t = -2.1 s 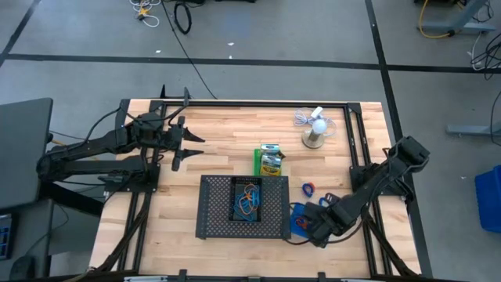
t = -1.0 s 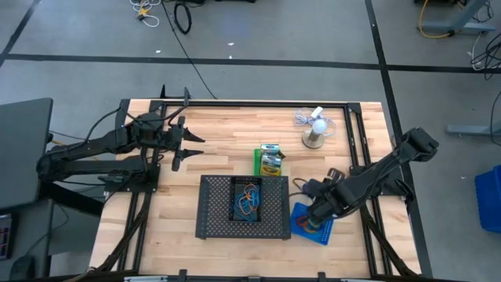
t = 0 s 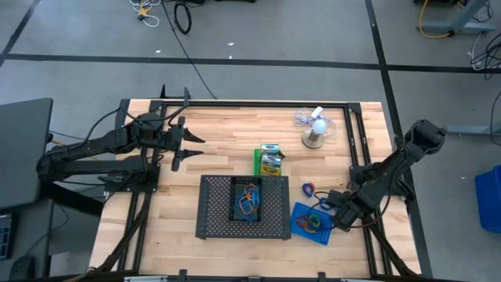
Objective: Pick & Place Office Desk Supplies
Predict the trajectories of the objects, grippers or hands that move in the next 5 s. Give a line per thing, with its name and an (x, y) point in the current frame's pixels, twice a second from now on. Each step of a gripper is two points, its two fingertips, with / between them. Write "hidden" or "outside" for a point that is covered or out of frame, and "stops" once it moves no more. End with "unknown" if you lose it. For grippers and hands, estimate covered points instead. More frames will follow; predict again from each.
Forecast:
blue hair tie: (324, 203) (324, 203) (324, 203) (324, 203) (324, 203) (324, 203) (320, 207) (311, 216) (305, 221) (302, 225) (302, 226)
robot's right gripper: (340, 214)/(343, 205) (339, 212)/(342, 204) (335, 209)/(337, 199) (334, 210)/(336, 201) (336, 205)/(337, 205) (337, 200)/(338, 200) (325, 204)/(325, 203) (315, 223)/(315, 223) (310, 233)/(311, 227) (307, 229)/(309, 218) (308, 201)/(310, 191)

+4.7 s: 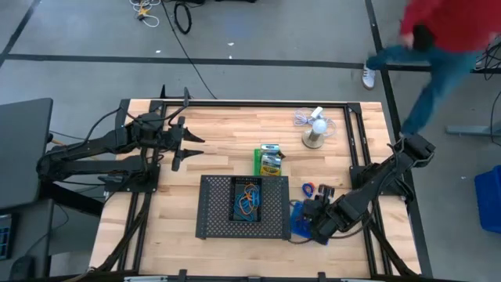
blue hair tie: (308, 190) hidden (308, 190) (308, 190) (307, 190) (306, 190) (305, 189) (304, 201) (302, 213) (302, 221) (302, 222)
robot's right gripper: (309, 217)/(311, 206) (306, 195)/(308, 184) (308, 191)/(310, 181) (311, 184)/(313, 175) (308, 187)/(309, 178) (305, 188)/(305, 184) (304, 186)/(304, 185) (310, 185)/(310, 184) (308, 211)/(308, 210) (306, 217)/(306, 216) (306, 220)/(306, 212)

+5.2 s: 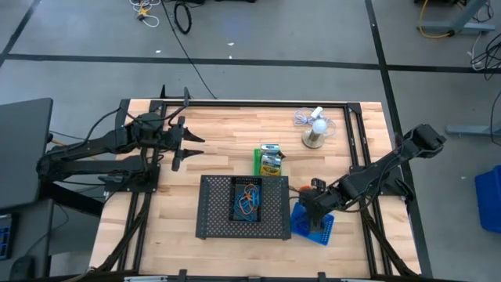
red hair tie: (305, 191) (305, 191) (305, 191) (305, 191) (304, 189) (305, 184) (314, 185) (309, 206) (306, 218) stops
robot's right gripper: (303, 214)/(304, 205) (306, 190)/(307, 180) (307, 190)/(308, 181) (307, 190)/(308, 181) (307, 188)/(307, 181) (309, 183)/(309, 183) (316, 178)/(316, 178) (313, 201)/(313, 201) (311, 218)/(311, 218) (308, 221)/(309, 213) (318, 204)/(321, 195)

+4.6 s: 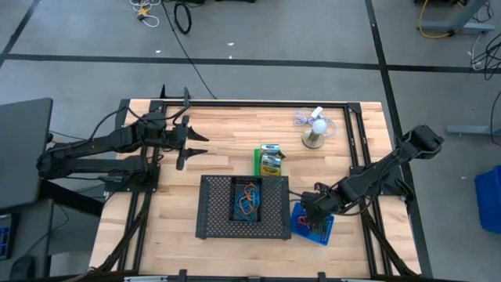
robot's right gripper: (307, 219)/(309, 210) (320, 202)/(323, 193) (323, 205)/(325, 197) (325, 202)/(325, 200) (328, 196)/(328, 196) (325, 190)/(325, 190) (310, 208)/(310, 208) (308, 218)/(308, 218) (308, 222)/(308, 215) (316, 225)/(316, 225) (325, 225)/(325, 225)

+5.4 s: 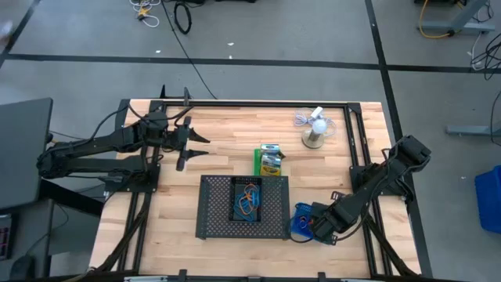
blue plastic basket: (312, 222) (317, 217) (319, 210) (325, 199) stops
blue hair tie: (302, 225) (308, 222) (311, 219) hidden hidden hidden hidden hidden hidden hidden hidden
red hair tie: (305, 220) (310, 218) (312, 214) hidden hidden hidden hidden hidden (320, 203) stops
robot's right gripper: (331, 220)/(331, 220) (332, 204)/(332, 204) (324, 188)/(324, 188) (320, 183)/(320, 183) (315, 186)/(315, 186) (311, 188)/(312, 186) (321, 208)/(324, 198) (320, 228)/(323, 219) stops

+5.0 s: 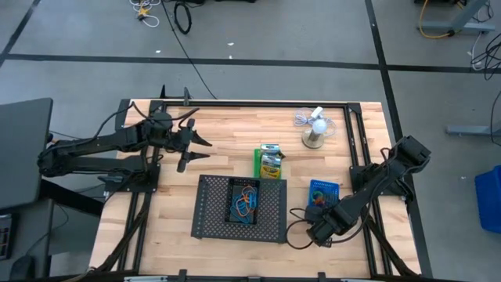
blue plastic basket: (323, 200) (325, 198) (327, 194) (326, 188) (317, 182) (303, 182) (294, 185) (283, 192) (277, 197) (275, 200) (273, 201)
red hair tie: (320, 203) (321, 201) (322, 196) (322, 190) (313, 187) (299, 188) (290, 191) (280, 196) (274, 202) (272, 204) (271, 207)
blue hair tie: hidden hidden hidden (322, 194) (312, 190) (299, 190) (290, 193) (280, 199) (274, 204) (272, 207) hidden
robot's right gripper: (319, 225)/(321, 218) (321, 219)/(321, 219) (322, 214)/(322, 214) (325, 209)/(325, 209) (318, 202)/(318, 202) (302, 207)/(302, 207) (293, 209)/(293, 209) (285, 215)/(285, 215) (282, 223)/(282, 223) (279, 228)/(279, 228) (276, 237)/(275, 228)

